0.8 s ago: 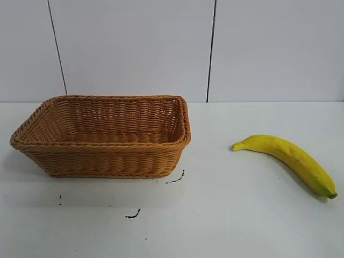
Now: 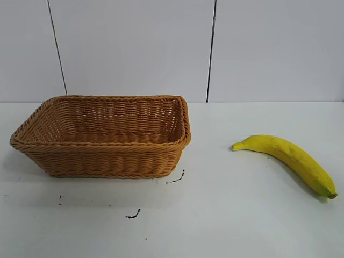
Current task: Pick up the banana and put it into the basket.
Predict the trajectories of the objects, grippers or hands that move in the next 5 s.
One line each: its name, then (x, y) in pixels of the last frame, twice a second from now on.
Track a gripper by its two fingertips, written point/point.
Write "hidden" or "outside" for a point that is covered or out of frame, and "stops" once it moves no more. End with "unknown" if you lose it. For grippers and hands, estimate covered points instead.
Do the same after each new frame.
yellow banana: (292, 158) (292, 158) (292, 158) (292, 158) (292, 158) (292, 158) (292, 158) (291, 159) (291, 156) (290, 113) (281, 71)
black robot gripper: outside outside outside (311, 92)/(343, 80) (296, 97)/(333, 85) (284, 125)/(318, 112) (271, 159)/(305, 146) (275, 164)/(301, 151) (281, 161)/(298, 149) (281, 120)/(300, 107) (272, 78)/(292, 66)

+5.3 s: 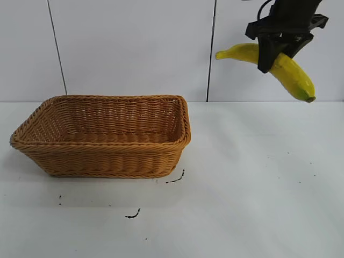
yellow banana: (273, 65) (206, 60) (140, 55) (109, 68) (107, 105) (105, 121) (102, 130) (101, 134) stops
black robot gripper: (264, 73)/(284, 61) (200, 69)/(216, 57) (135, 64)/(149, 53) (101, 81)/(117, 68) (100, 123)/(116, 109) (104, 113)/(129, 99) (110, 86)/(147, 73) (152, 74)/(194, 64) (227, 75)/(270, 70) (281, 76)/(325, 75) outside

